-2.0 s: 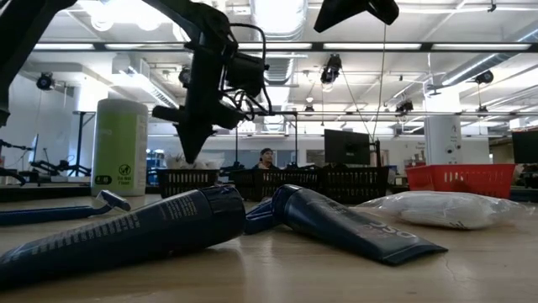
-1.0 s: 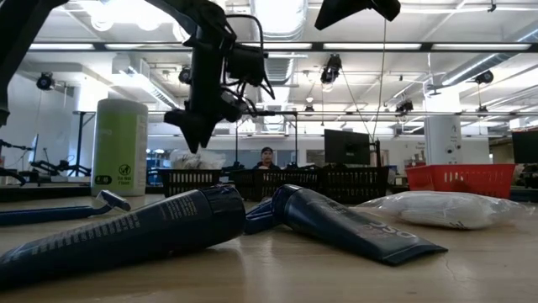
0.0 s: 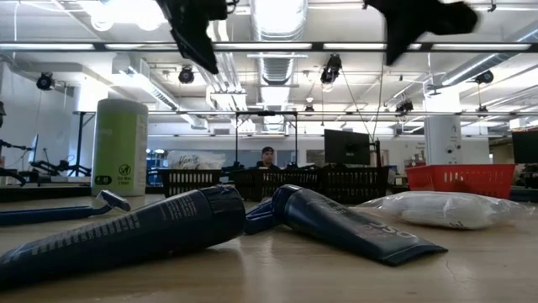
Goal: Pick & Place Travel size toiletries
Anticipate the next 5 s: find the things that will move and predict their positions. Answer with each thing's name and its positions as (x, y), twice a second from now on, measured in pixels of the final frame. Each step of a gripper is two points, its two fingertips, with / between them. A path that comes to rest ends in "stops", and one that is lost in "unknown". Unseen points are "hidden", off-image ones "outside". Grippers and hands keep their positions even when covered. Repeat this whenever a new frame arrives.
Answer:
white plastic vanity pack: (443, 210) (443, 210) (443, 210) (435, 211) (426, 210) (414, 199) (383, 160) (346, 91) (310, 21) (302, 9) (300, 11)
robot's left gripper: (213, 73)/(212, 64) (179, 84)/(173, 65) (158, 86)/(150, 59) (164, 84)/(158, 57) (168, 87)/(162, 62) (168, 88)/(163, 63) (168, 88)/(163, 63) (212, 22)/outside (237, 10)/outside (251, 9)/outside (275, 15)/outside
robot's right gripper: (390, 67)/(390, 67) (447, 138)/(457, 142) (436, 175)/(472, 195) (413, 200)/(450, 230) (415, 204)/(435, 222) (419, 209)/(423, 213) (370, 151)/(374, 157) (314, 47)/(317, 50) (303, 5)/(305, 8) (301, 9)/(304, 12) (301, 10)/(304, 12)

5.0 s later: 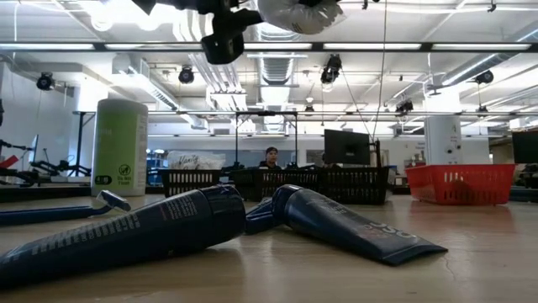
white plastic vanity pack: (300, 11) (307, 16) (314, 20) (321, 1) (319, 1) (319, 2) (320, 6) (321, 10) (320, 16) (319, 22) (318, 23)
robot's left gripper: (275, 15)/outside (268, 18)/outside (242, 11)/outside outside outside outside outside outside (287, 24)/(290, 7) (287, 31)/(291, 15) (287, 27)/(292, 15)
robot's right gripper: (301, 10)/(304, 12) (302, 11)/(304, 13) (317, 15)/(319, 14) outside outside outside outside (325, 0)/outside (325, 8)/(325, 3) (326, 17)/(326, 12) (327, 19)/(326, 13)

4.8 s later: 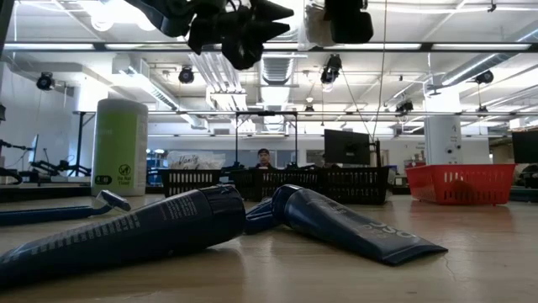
robot's left gripper: (287, 27)/(292, 14) (289, 27)/(293, 20) (290, 23)/(294, 26) (292, 27)/(294, 34) (299, 16)/(302, 26) (300, 19)/(302, 28) (303, 13)/(306, 21) (303, 18)/(305, 25) (306, 15)/(307, 22) stops
robot's right gripper: (327, 18)/(326, 13) (327, 19)/(326, 13) (327, 20)/(326, 13) (326, 19)/(326, 13) (326, 20)/(326, 14) (326, 18)/(325, 12) (325, 13)/(324, 7) (324, 8)/(323, 1) stops

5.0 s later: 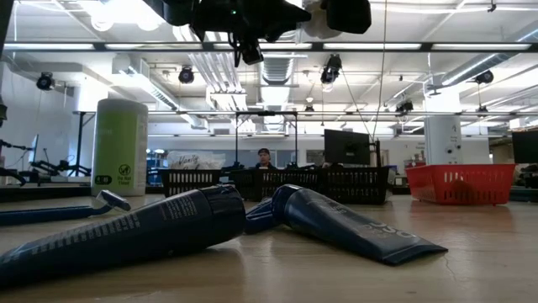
robot's right gripper: (323, 7)/(323, 1) (323, 7)/(323, 0) (323, 7)/(323, 0) (323, 7)/(323, 1) (323, 6)/outside (323, 6)/outside (323, 7)/outside (323, 6)/outside (323, 8)/outside (323, 8)/outside outside

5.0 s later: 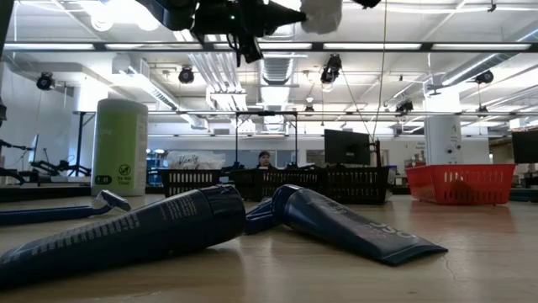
white plastic vanity pack: (321, 9) hidden hidden hidden hidden hidden hidden hidden hidden hidden (229, 0)
robot's left gripper: (303, 16)/(303, 16) outside outside outside outside outside outside outside outside outside outside
robot's right gripper: outside outside outside (404, 6)/(419, 19) outside/(374, 22) (396, 82)/(392, 107) (415, 145)/(416, 164) stops

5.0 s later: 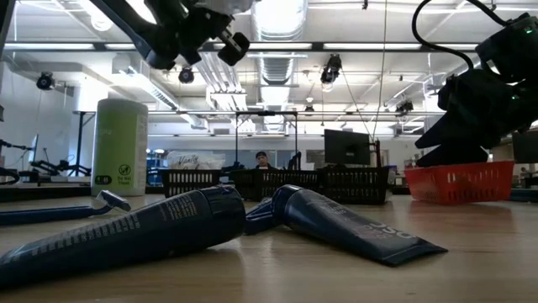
white plastic vanity pack: (229, 0) (230, 0) (231, 0) (240, 3) (248, 35) (222, 96) (206, 127) (187, 148) (186, 162) (191, 171) (195, 172)
robot's left gripper: outside outside outside outside (234, 16)/(234, 16) (217, 86)/(217, 85) (203, 110)/(203, 110) (185, 129)/(185, 129) (188, 142)/(188, 142) (195, 159)/(195, 159) (202, 155)/(202, 155)

